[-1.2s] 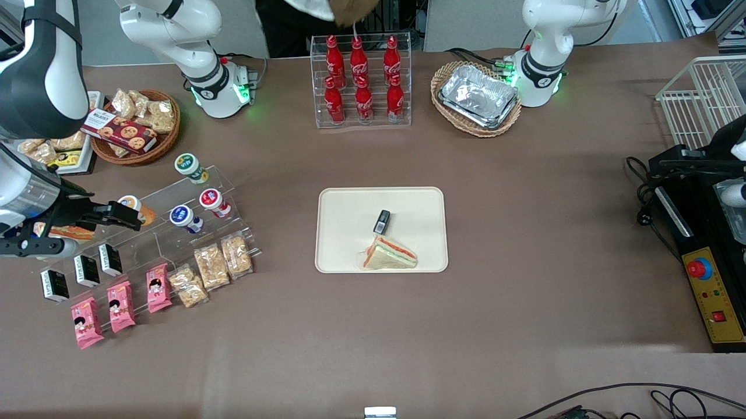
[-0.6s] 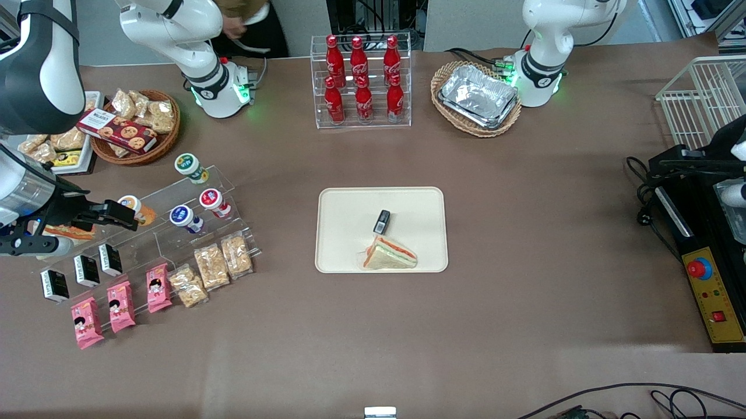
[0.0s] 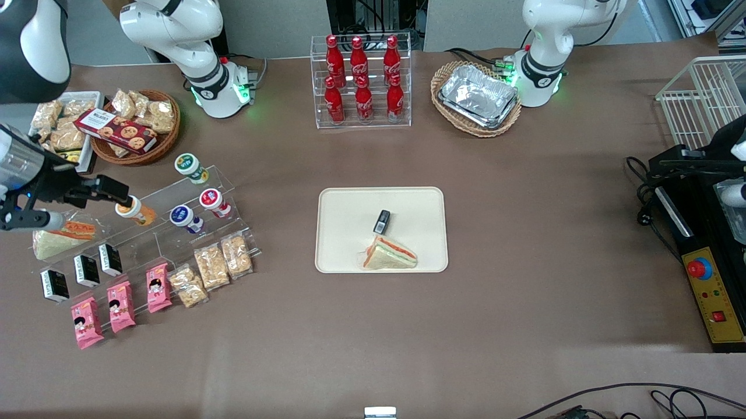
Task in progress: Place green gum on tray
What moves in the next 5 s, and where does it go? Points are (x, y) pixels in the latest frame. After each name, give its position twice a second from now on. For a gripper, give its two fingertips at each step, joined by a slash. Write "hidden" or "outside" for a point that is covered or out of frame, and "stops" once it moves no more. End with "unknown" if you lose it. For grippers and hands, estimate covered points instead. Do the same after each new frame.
green gum bottle: (191, 168) (191, 168) (191, 168) (191, 168) (191, 168) (191, 168) (190, 167) (189, 165) (169, 157) hidden hidden
gripper: (90, 204)/(131, 204) (98, 164)/(137, 162) (129, 161)/(166, 159) (160, 165)/(193, 164) (172, 168)/(203, 166) (180, 166)/(211, 164) (188, 167)/(207, 165) (178, 163)/(198, 161) (156, 152)/(178, 149) (163, 144)/(186, 142) (242, 140)/(265, 139)

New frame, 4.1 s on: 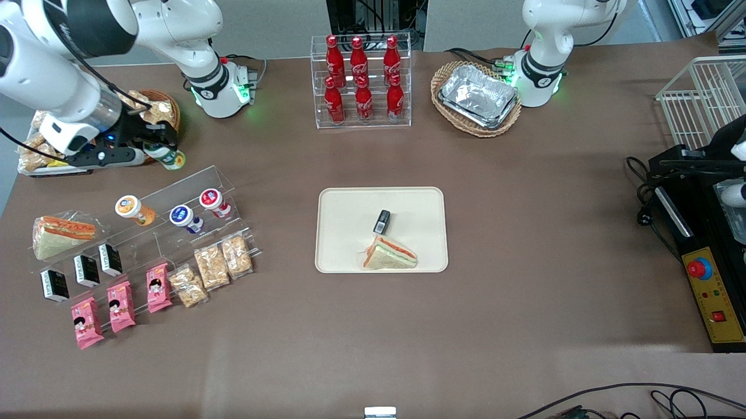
green gum bottle: (167, 156) hidden hidden hidden hidden hidden hidden (342, 201) stops
gripper: (153, 150)/(176, 148) (172, 143)/(195, 140) (250, 143)/(273, 142) (302, 166)/(323, 166) (334, 184)/(353, 184) (336, 195)/(354, 196) (334, 197)/(358, 197) (322, 200)/(353, 201) (267, 203)/(300, 209) (193, 196)/(230, 202) (122, 203)/(162, 204)

